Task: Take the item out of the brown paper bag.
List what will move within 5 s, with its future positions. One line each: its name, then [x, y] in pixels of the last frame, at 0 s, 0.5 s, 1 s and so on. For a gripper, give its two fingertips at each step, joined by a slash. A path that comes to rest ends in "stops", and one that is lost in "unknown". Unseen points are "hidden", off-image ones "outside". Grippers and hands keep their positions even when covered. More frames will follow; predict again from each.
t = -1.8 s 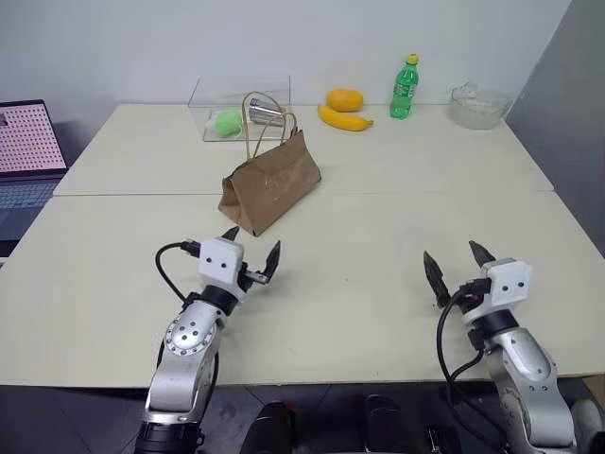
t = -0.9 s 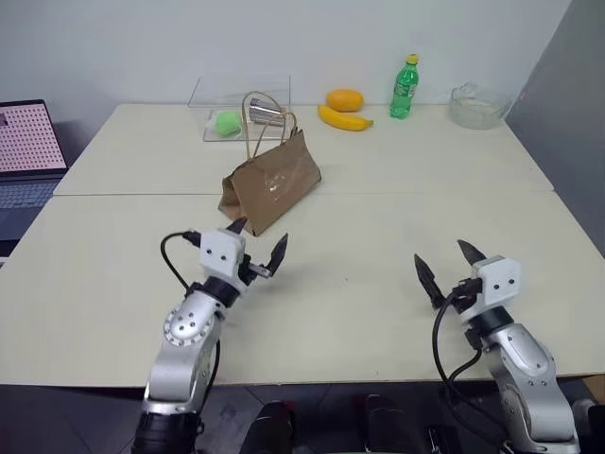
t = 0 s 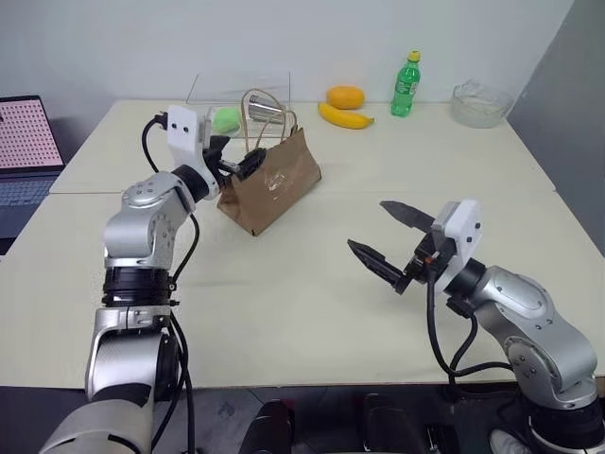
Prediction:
brown paper bag: [270, 180] [269, 179] [269, 178] [269, 170] [289, 169] [302, 173] [304, 176] [303, 181] [302, 189] [299, 190] [296, 190]
left gripper: [230, 137]/[266, 149] [238, 116]/[272, 131] [250, 98]/[266, 106] [273, 82]/[283, 89] [306, 68]/[313, 75] [321, 79]/[327, 86] [321, 89]/[327, 95] [319, 100]/[324, 106] [316, 113]/[321, 119] [289, 116]/[302, 143] [260, 158]/[283, 191]
right gripper: [347, 239]/[379, 202] [344, 239]/[375, 200] [344, 238]/[375, 200] [351, 253]/[383, 210] [357, 271]/[387, 226] [372, 256]/[408, 218] [376, 252]/[414, 216] [374, 252]/[412, 215] [372, 252]/[409, 215] [369, 254]/[404, 217] [362, 223]/[390, 194]

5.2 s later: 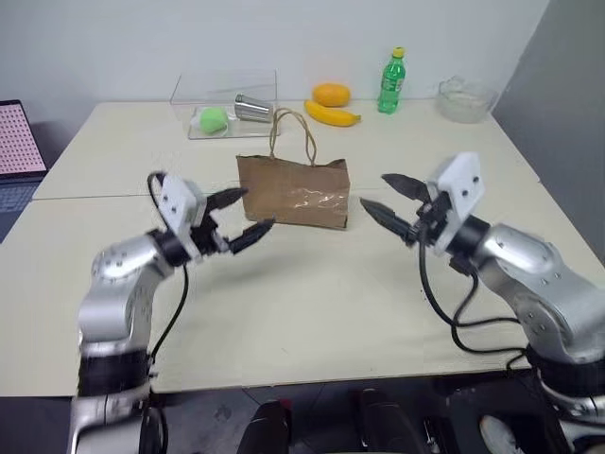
brown paper bag: [294, 190] [299, 190] [294, 201] [292, 214] [291, 228] [290, 239] [289, 239] [289, 239] [289, 241] [289, 237] [295, 235]
left gripper: [249, 190]/[276, 219] [230, 223]/[267, 247] [226, 245]/[262, 270] [236, 250]/[261, 285] [247, 247]/[260, 288] [260, 249]/[263, 297] [261, 252]/[260, 299] [267, 254]/[265, 300] [279, 259]/[277, 303] [291, 278]/[289, 288] [310, 278]/[310, 283]
right gripper: [359, 199]/[381, 176] [346, 138]/[341, 126] [317, 187]/[319, 183] [319, 237]/[325, 224] [325, 274]/[334, 250] [332, 306]/[342, 275] [333, 316]/[342, 283] [333, 316]/[341, 284] [334, 322]/[342, 288] [335, 325]/[342, 290] [332, 341]/[337, 304]

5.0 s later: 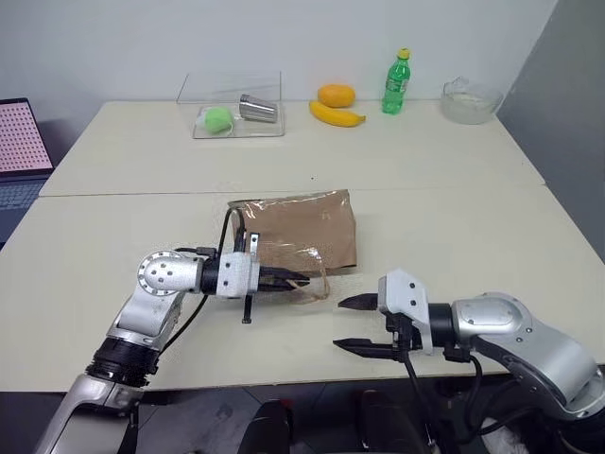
brown paper bag: [295, 235] [297, 238] [302, 226] [303, 223] [304, 221] [305, 217] [305, 220] [304, 224] [305, 229] stops
red ketchup bottle: hidden hidden hidden hidden hidden [300, 219] [300, 222] [300, 225] [303, 231] [307, 239] [305, 237]
left gripper: [310, 278]/[310, 283] [320, 269]/[319, 273] [322, 235]/[322, 239] [321, 203]/[321, 207] [320, 171]/[320, 175] [318, 139]/[319, 143] [324, 145]/[325, 149] [331, 152]/[332, 156] [334, 151]/[335, 155] [331, 144]/[332, 148] [326, 140]/[327, 144]
right gripper: [332, 341]/[337, 304] [327, 340]/[330, 301] [313, 328]/[317, 292] [319, 320]/[321, 295] [324, 311]/[325, 298] [330, 305]/[331, 301] [340, 309]/[342, 288] [350, 314]/[352, 275] [318, 273]/[324, 238] [293, 258]/[293, 232] [285, 251]/[284, 226]

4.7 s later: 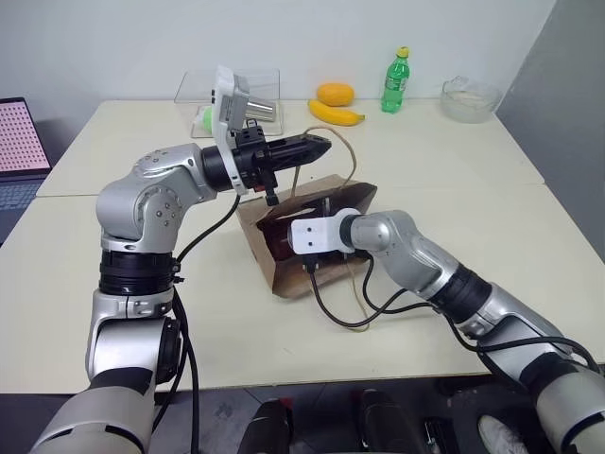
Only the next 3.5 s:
brown paper bag: [304, 234] [303, 232] [301, 227] [305, 215] [306, 206] [304, 203] [309, 195] [312, 178]
red ketchup bottle: [306, 237] [304, 237] [310, 215] [344, 128] [395, 136] [441, 227] stops
left gripper: [331, 142]/[332, 146] [323, 139]/[324, 143] [314, 129]/[315, 132] [310, 123]/[312, 128] [311, 121]/[313, 125] [317, 118]/[319, 122] [322, 104]/[324, 109] [289, 108]/[304, 126]
right gripper: [285, 252]/[285, 227] [285, 251]/[284, 226] [295, 233]/[296, 204] [332, 168]/[348, 119] [387, 175]/[404, 127] [427, 242]/[437, 206] [382, 232]/[410, 189] [360, 226]/[395, 190]

